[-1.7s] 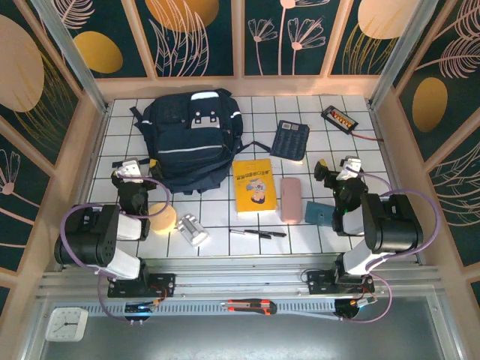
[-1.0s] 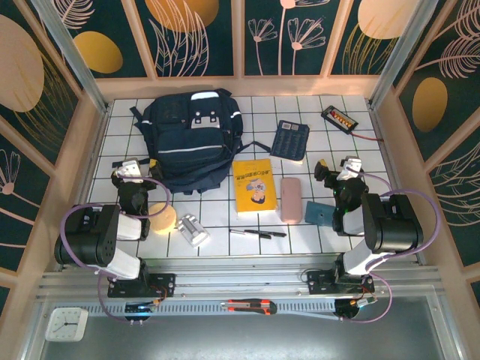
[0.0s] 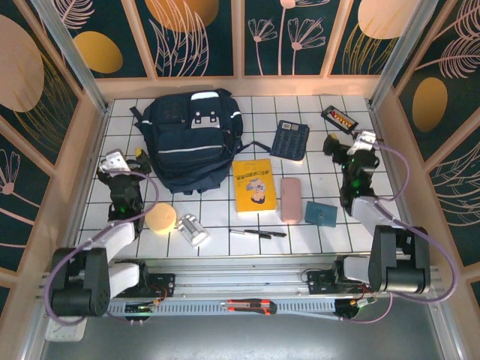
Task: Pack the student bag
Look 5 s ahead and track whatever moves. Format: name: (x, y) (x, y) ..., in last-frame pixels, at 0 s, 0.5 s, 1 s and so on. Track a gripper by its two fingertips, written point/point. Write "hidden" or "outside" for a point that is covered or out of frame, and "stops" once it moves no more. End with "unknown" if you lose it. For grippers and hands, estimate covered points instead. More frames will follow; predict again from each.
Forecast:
robot's left gripper: (108, 161)/(135, 150) (125, 141)/(154, 134) (166, 151)/(193, 158) (167, 154)/(193, 162) (171, 159)/(195, 168) (188, 165)/(207, 176) (191, 158)/(208, 169) (202, 158)/(203, 159) stops
robot's right gripper: (334, 136)/(359, 143) (318, 118)/(336, 130) (250, 131)/(267, 139) (238, 147)/(251, 155) (232, 147)/(240, 153) (232, 149)/(232, 150) (231, 137)/(231, 137) (232, 131)/(238, 135) (257, 141)/(269, 135) (253, 150)/(261, 139) (246, 144)/(255, 132)

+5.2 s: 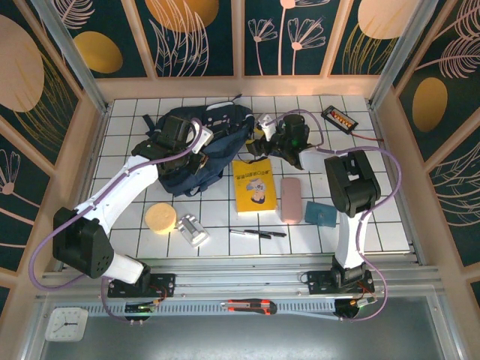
navy blue backpack: (199, 143) (199, 143) (199, 144) (200, 145) (202, 145) (205, 149) (206, 151) (207, 151) (209, 154) stops
robot's left gripper: (201, 157)/(202, 158) (201, 157)/(202, 158) (201, 157)/(202, 157) (199, 158)/(200, 158) (197, 159)/(197, 160) (206, 166)/(206, 167) (211, 169)/(211, 169) (210, 156)/(231, 170) (221, 143)/(242, 157) (212, 146)/(231, 157) (213, 151)/(230, 161)
robot's right gripper: (245, 142)/(254, 131) (246, 142)/(252, 134) (249, 138)/(251, 136) (249, 143)/(250, 142) (251, 157)/(252, 157) (246, 156)/(246, 156) (236, 163)/(236, 163) (238, 169)/(238, 169) (245, 175)/(245, 174) stops

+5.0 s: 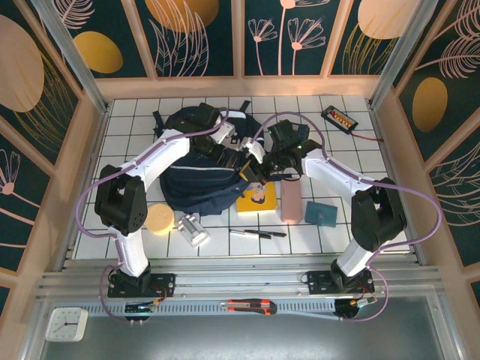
navy blue backpack: (209, 157) (209, 157) (210, 157) (213, 155) (217, 152) (217, 153) (217, 153) (218, 151) (219, 149) (220, 148) (222, 142)
robot's left gripper: (213, 151)/(230, 160) (216, 165)/(233, 178) (216, 165)/(232, 180) (228, 168)/(229, 168) (234, 148)/(234, 149) (232, 147)/(233, 147) (233, 146)/(234, 146) (233, 146)/(234, 146) (234, 137)/(234, 137) (237, 133)/(237, 133) (238, 131)/(239, 131)
robot's right gripper: (241, 175)/(241, 175) (246, 180)/(251, 173) (247, 179)/(253, 171) (252, 175)/(258, 167) (256, 179)/(265, 166) (253, 185)/(262, 170) (246, 182)/(253, 172) (250, 179)/(250, 179) (244, 182)/(244, 182) (230, 181)/(230, 181) (212, 177)/(214, 176)

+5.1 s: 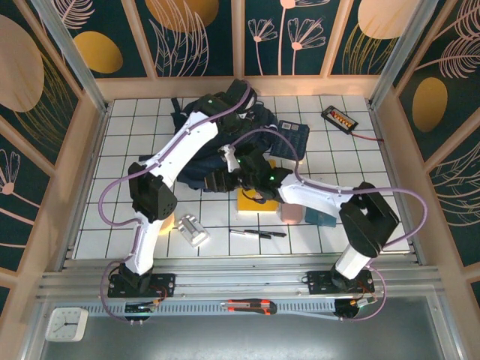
navy blue backpack: (222, 141) (228, 148) (228, 148) (228, 149) (228, 150) (227, 152) (224, 151) (220, 147) (216, 143) (212, 142) (210, 143)
robot's left gripper: (239, 130)/(239, 130) (245, 134)/(245, 134) (245, 133)/(245, 133) (244, 131)/(244, 131) (241, 130)/(242, 130) (242, 137)/(242, 137) (232, 135)/(243, 140) (198, 169)/(223, 165) (217, 184)/(230, 179) (216, 184)/(225, 182) (205, 185)/(216, 182)
robot's right gripper: (206, 181)/(217, 177) (257, 153)/(270, 155) (255, 159)/(265, 168) (249, 146)/(255, 152) (252, 142)/(261, 155) (257, 131)/(261, 143) (252, 136)/(252, 136) (241, 121)/(242, 122) (236, 123)/(236, 123) (230, 126)/(230, 127) (228, 128)/(229, 128)

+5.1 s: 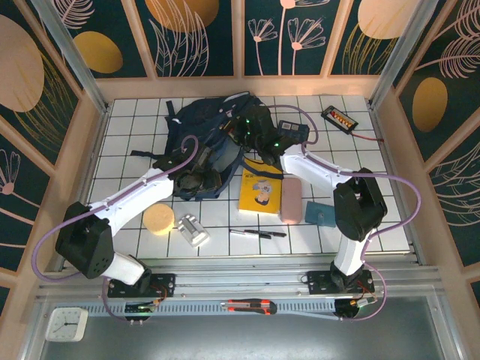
navy blue backpack: (209, 143) (209, 143) (209, 143) (211, 142) (215, 141) (215, 142) (217, 141) (218, 144) (227, 145) (240, 139) (236, 138)
yellow book: (261, 187) (261, 187) (261, 187) (261, 187) (261, 187) (261, 187) (261, 187) (261, 187) (261, 187) (273, 186) (275, 185)
pink pencil case: (291, 200) (291, 200) (291, 200) (291, 200) (291, 200) (291, 200) (291, 200) (291, 200) (291, 200) (300, 203) (302, 203)
robot's left gripper: (203, 185)/(215, 182) (196, 183)/(209, 180) (203, 181)/(214, 179) (208, 181)/(215, 179) (211, 180)/(212, 180) (199, 173)/(199, 173) (208, 171)/(208, 171) (214, 176)/(214, 175) (182, 172)/(183, 172) (173, 167)/(192, 163) (211, 132)/(237, 140)
robot's right gripper: (228, 128)/(228, 128) (228, 128)/(228, 128) (228, 128)/(228, 128) (228, 127)/(228, 128) (227, 128)/(228, 128) (243, 137)/(243, 137) (228, 133)/(239, 142) (227, 149)/(227, 149) (242, 149)/(243, 149) (255, 135)/(256, 135) (240, 118)/(241, 119)

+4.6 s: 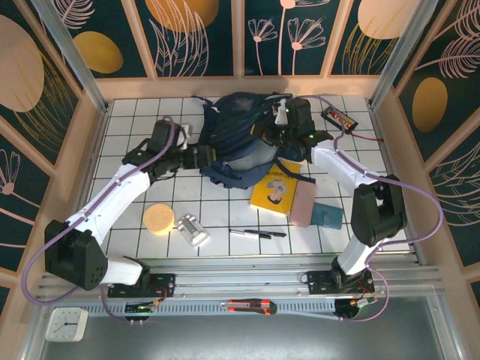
navy blue backpack: (242, 138) (235, 138) (233, 137) (234, 137) (226, 130) (218, 126) (215, 129) (212, 138) (227, 135) (235, 136) (236, 136)
yellow book: (275, 185) (275, 185) (275, 185) (275, 185) (275, 185) (275, 185) (275, 185) (275, 185) (282, 185) (292, 186) (295, 186)
pink pencil case: (302, 203) (302, 203) (302, 203) (302, 203) (302, 203) (302, 203) (302, 203) (302, 203) (307, 206) (313, 210) (316, 211)
teal wallet: (326, 216) (326, 216) (326, 216) (326, 216) (326, 216) (326, 216) (326, 216) (326, 216) (330, 218) (335, 222) (337, 223)
robot's left gripper: (184, 157)/(209, 155) (214, 130)/(239, 141) (220, 134)/(221, 135) (224, 132)/(225, 132) (225, 135)/(225, 135) (176, 100)/(177, 100) (182, 111)/(183, 111) (201, 124)/(202, 124) (243, 129)/(244, 129) (264, 132)/(264, 132) (263, 134)/(263, 134)
robot's right gripper: (252, 132)/(253, 132) (239, 119)/(240, 120) (238, 121)/(244, 127) (252, 156)/(265, 169) (246, 163)/(247, 165) (248, 162)/(249, 163) (252, 157)/(265, 161) (303, 145)/(316, 155) (300, 144)/(310, 151) (302, 142)/(305, 144) (293, 133)/(299, 138)

